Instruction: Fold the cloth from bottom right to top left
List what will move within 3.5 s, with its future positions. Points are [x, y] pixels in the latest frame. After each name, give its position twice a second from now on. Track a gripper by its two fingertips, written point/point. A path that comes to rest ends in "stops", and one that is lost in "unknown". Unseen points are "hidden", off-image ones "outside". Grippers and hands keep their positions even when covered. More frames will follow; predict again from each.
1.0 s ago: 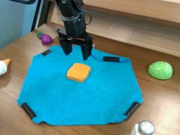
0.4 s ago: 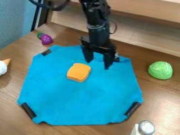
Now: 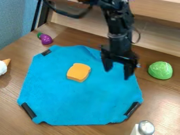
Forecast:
blue cloth: [80, 87] [80, 87] [80, 87] [80, 87] [77, 85] [72, 82] [66, 77] [62, 73]
black robot gripper: [107, 71]/[126, 79] [120, 91]/[139, 103] [125, 102]/[143, 117] [122, 106]/[137, 118] [121, 101]/[130, 107] [114, 90]/[117, 91] [81, 66]/[84, 66] [57, 53]/[60, 52]

